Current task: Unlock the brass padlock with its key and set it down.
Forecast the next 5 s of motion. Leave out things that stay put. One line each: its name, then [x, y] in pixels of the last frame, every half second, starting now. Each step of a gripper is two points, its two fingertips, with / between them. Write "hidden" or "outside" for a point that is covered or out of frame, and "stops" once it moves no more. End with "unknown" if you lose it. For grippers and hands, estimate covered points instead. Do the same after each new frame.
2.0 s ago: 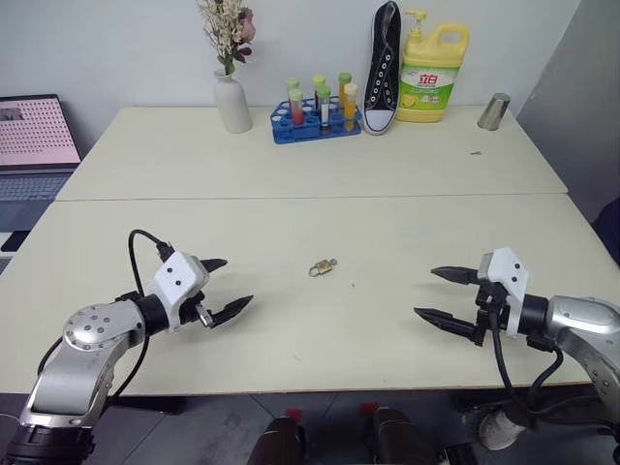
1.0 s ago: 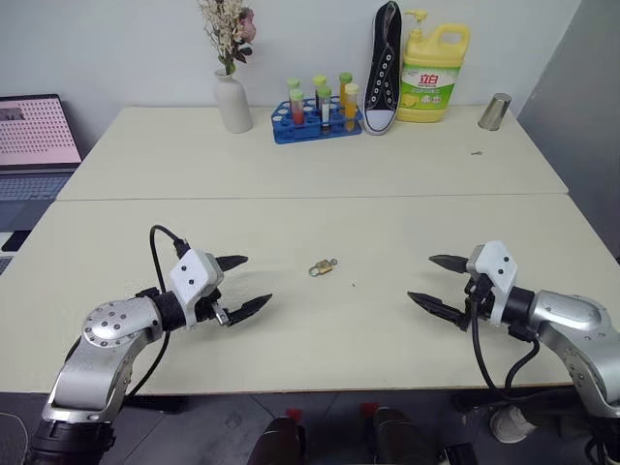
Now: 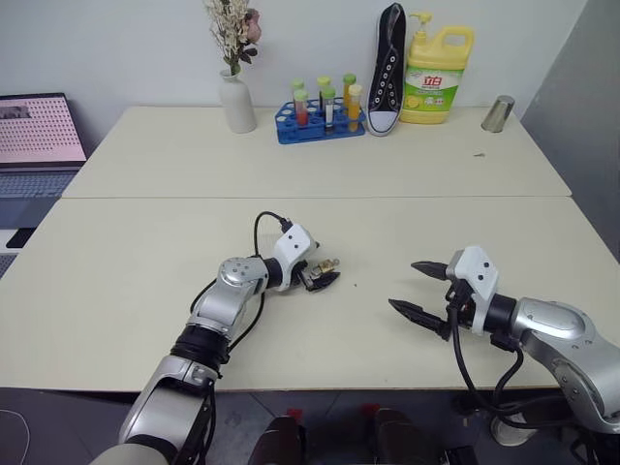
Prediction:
brass padlock: [324, 267] [328, 267] [344, 264] [350, 267] [351, 269] [354, 271] [355, 272] [353, 273] stops
small silver key: [335, 263] [341, 263] [360, 260] [369, 266] [371, 269] [373, 271] [374, 272] [372, 273] stops
left gripper: [320, 244]/[340, 273] [332, 252]/[344, 273] [357, 253]/[361, 270] [367, 256]/[366, 275] [369, 259]/[366, 277] [371, 263]/[370, 280] [374, 264]/[372, 281] [372, 265]/[370, 281] [371, 265]/[369, 280] [370, 263]/[368, 279] [368, 260]/[365, 276]
right gripper: [410, 264]/[387, 299] [410, 256]/[386, 292] [405, 251]/[383, 288] [382, 255]/[367, 288] [371, 261]/[365, 279] [371, 266]/[367, 274] [373, 267]/[370, 273] [371, 269]/[369, 275] [369, 271]/[365, 285] [367, 273]/[359, 301] [363, 272]/[354, 310]

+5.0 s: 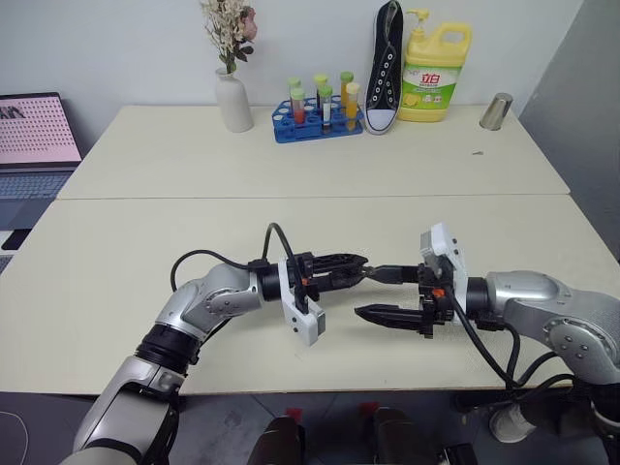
left gripper: [368, 260]/[365, 276] [374, 261]/[372, 277] [374, 261]/[372, 276] [373, 261]/[371, 277] [374, 261]/[369, 279] [364, 252]/[363, 282] [350, 244]/[354, 282] [350, 255]/[351, 276] [351, 264]/[349, 270] [354, 261]/[352, 266] [357, 258]/[356, 263]
right gripper: [363, 272]/[354, 310] [398, 269]/[388, 297] [383, 251]/[371, 277] [370, 256]/[364, 276] [362, 264]/[360, 274] [365, 265]/[363, 275] [369, 266]/[366, 276] [366, 266]/[362, 276] stops

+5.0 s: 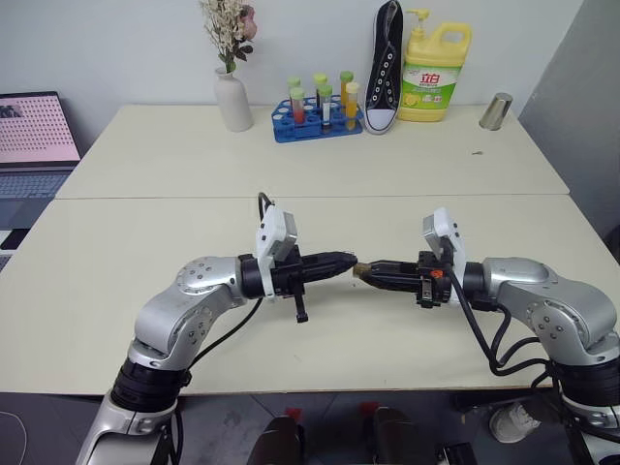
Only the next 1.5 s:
brass padlock: [356, 267] [348, 272] [339, 281] [340, 285]
left gripper: [357, 258]/[356, 263] [334, 261]/[334, 288] [312, 264]/[314, 319] [296, 271]/[306, 318]
right gripper: [363, 265]/[359, 276] [356, 272]/[352, 282] [347, 281]/[343, 289] [370, 276]/[359, 300]

